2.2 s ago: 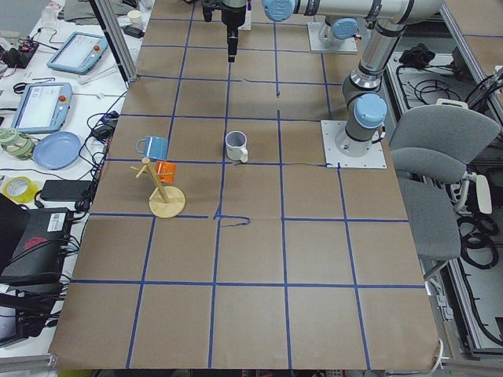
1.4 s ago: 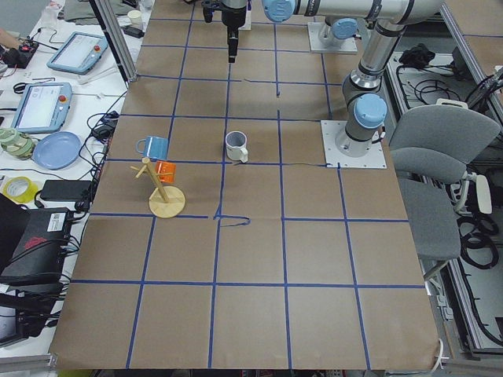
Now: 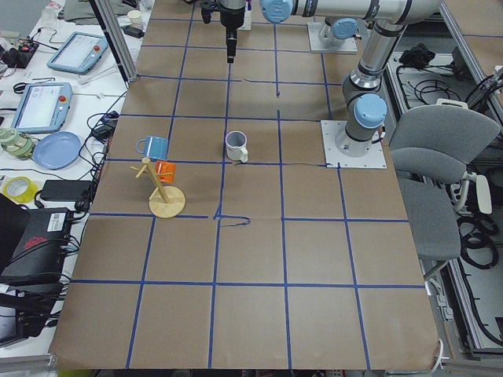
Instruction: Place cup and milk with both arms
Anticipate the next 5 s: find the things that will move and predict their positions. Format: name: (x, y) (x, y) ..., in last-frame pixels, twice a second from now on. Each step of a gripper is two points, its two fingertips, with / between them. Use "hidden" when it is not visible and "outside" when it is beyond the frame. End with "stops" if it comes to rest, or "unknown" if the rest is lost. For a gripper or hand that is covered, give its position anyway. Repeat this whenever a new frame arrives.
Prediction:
white mug: (237, 146) (237, 146) (237, 146) (237, 146) (237, 146) (237, 146) (237, 132) (238, 112) (239, 92) (240, 79) (243, 70)
robot's left gripper: (231, 63)/(230, 47) (230, 64)/(230, 48) (228, 86)/(231, 70) (229, 127)/(234, 109) (232, 144)/(237, 126) (232, 155)/(236, 138) (236, 157)/(238, 144) (236, 141)/(236, 140) (238, 102)/(238, 101) (243, 75)/(243, 74) (245, 70)/(245, 70)

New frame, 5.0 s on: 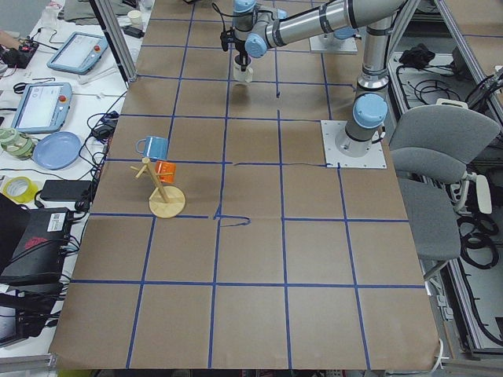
robot's left gripper: (245, 70)/(245, 70) (246, 69)/(247, 62) (234, 60)/(238, 46) (222, 62)/(228, 47) (225, 65)/(229, 49) (225, 64)/(229, 48) (228, 63)/(230, 46) stops

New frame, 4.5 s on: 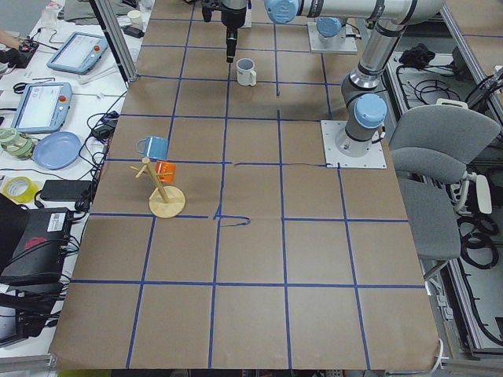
blue and white milk carton: (244, 13) (240, 17) (241, 28) (245, 42) stops
robot's right gripper: outside outside (244, 14)/(244, 10) (251, 33)/(252, 29) (250, 37)/(251, 33) (250, 39)/(251, 35) (249, 38)/(249, 31) (238, 13)/(240, 1) outside stops

